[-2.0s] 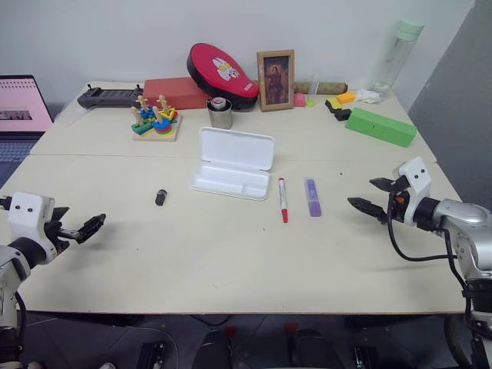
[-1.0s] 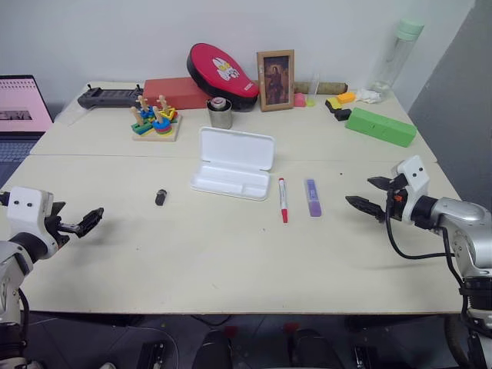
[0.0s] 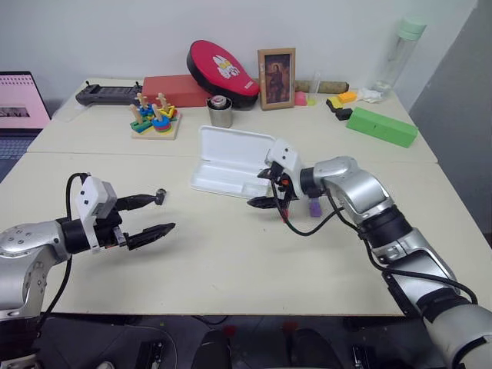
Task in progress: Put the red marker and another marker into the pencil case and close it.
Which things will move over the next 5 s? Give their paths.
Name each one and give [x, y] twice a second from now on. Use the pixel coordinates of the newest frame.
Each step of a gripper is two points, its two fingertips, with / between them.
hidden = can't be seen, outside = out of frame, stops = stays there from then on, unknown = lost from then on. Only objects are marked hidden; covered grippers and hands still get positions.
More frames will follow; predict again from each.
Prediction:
white pencil case: [234, 164] [234, 164] [238, 163] [239, 168] [231, 192] [231, 198] stops
left gripper: [175, 224]/[156, 198] [192, 223]/[175, 195] [192, 219]/[173, 192] [189, 218]/[168, 192] [178, 227]/[157, 202] [180, 227]/[158, 201] [186, 226]/[165, 200] [204, 227]/[187, 198] [219, 226]/[205, 196] [223, 225]/[208, 195] [224, 225]/[208, 195]
right gripper: [247, 202]/[257, 176] [244, 211]/[254, 187] [248, 204]/[253, 191] [250, 206]/[252, 199] [256, 228]/[257, 222] [255, 235]/[255, 225] [248, 236]/[247, 209] [255, 221]/[263, 195] [273, 209]/[290, 193] [277, 207]/[292, 197] [285, 204]/[294, 199]

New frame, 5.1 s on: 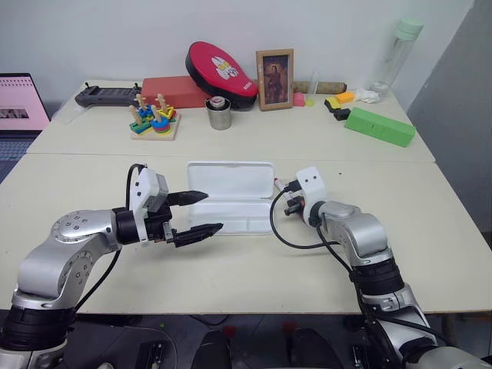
red and white marker: [289, 198] [268, 195] [239, 193] [235, 207] stops
flat purple marker: hidden hidden [313, 198] [313, 198] hidden [313, 198] [314, 198] [319, 188] [318, 174] [273, 194] [227, 215]
left gripper: [224, 224]/[208, 195] [207, 226]/[189, 200] [186, 227]/[164, 206] [186, 228]/[162, 207] [212, 221]/[193, 196] [244, 214]/[229, 185] [254, 209]/[241, 180] [248, 206]/[235, 178] [230, 208]/[214, 181] [194, 221]/[172, 197] [158, 233]/[131, 214]
right gripper: [288, 203]/[294, 199] [270, 200]/[274, 195] [245, 198]/[248, 191] [238, 210]/[241, 203] [256, 201]/[268, 184] [287, 195]/[308, 178] [308, 203]/[327, 198] [315, 198]/[327, 193] [318, 186]/[327, 181] [276, 203]/[282, 197] [235, 221]/[237, 213]

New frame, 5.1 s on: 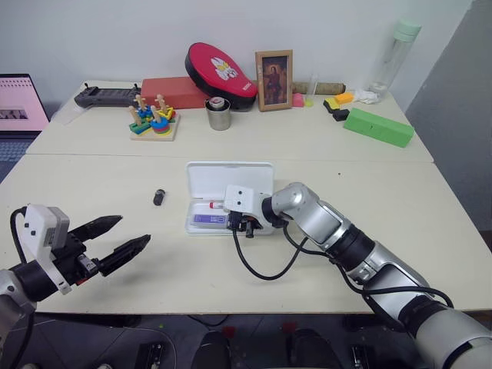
small black sharpener: [161, 198] [161, 198] [161, 198] [161, 198] [160, 198] [157, 197] [156, 197] [159, 158] [212, 163] [252, 201] [259, 214]
left gripper: [151, 236]/[122, 217] [161, 230]/[133, 210] [153, 203]/[121, 196] [159, 197]/[132, 193] [167, 197]/[147, 195] [163, 196]/[151, 195] [161, 196]/[153, 194] [165, 157]/[157, 155] [217, 167]/[211, 161] [256, 205]/[252, 198] [262, 218]/[259, 211]
right gripper: [227, 224]/[228, 216] [222, 223]/[226, 203] [209, 218]/[216, 183] [210, 208]/[221, 173] [214, 198]/[229, 166] [216, 196]/[232, 165] [217, 196]/[232, 165] [225, 188]/[238, 153] [258, 185]/[272, 151] [283, 196]/[298, 163] [286, 202]/[302, 172]

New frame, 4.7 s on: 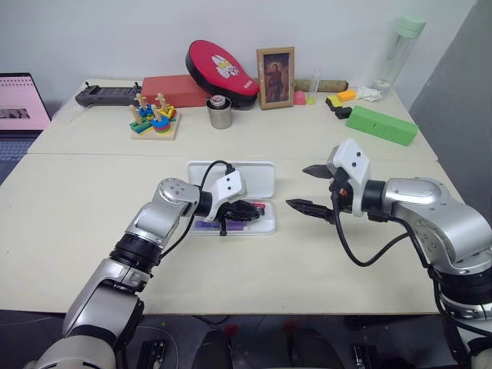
white pencil case: [231, 198] [231, 198] [231, 198] [231, 198] [231, 198] [231, 198] [231, 201] [230, 204] [229, 213] [229, 217] [226, 218]
small black sharpener: [257, 211] [261, 216] [263, 220] [261, 223] [260, 223] [260, 223] [259, 223] [257, 224] hidden hidden hidden
left gripper: [260, 215]/[257, 208] [264, 220]/[261, 213] [267, 223]/[264, 215] [268, 228]/[264, 210] [256, 214]/[243, 189] [220, 170]/[196, 153] [208, 165]/[182, 150] [203, 170]/[176, 155] [196, 206]/[175, 186] [193, 222]/[174, 199] [195, 221]/[176, 198]
right gripper: [286, 201]/[302, 170] [286, 203]/[303, 173] [286, 203]/[303, 173] [287, 202]/[304, 172] [283, 189]/[299, 164] [272, 156]/[287, 142] [265, 157]/[275, 148] [259, 165]/[262, 161] [260, 198]/[261, 194] [260, 213]/[262, 210] [257, 217]/[258, 214]

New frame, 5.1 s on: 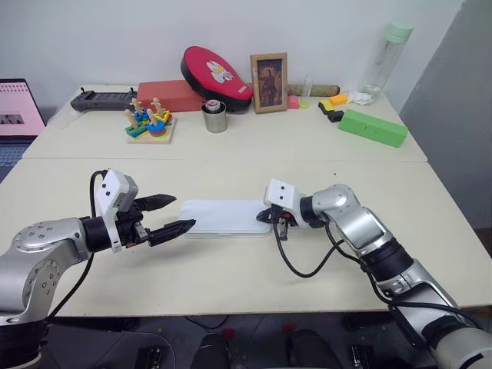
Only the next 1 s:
left gripper: [196, 221]/[177, 198] [197, 220]/[177, 197] [166, 200]/[139, 186]
right gripper: [256, 218]/[258, 215] [253, 219]/[254, 216] [274, 188]/[280, 178]

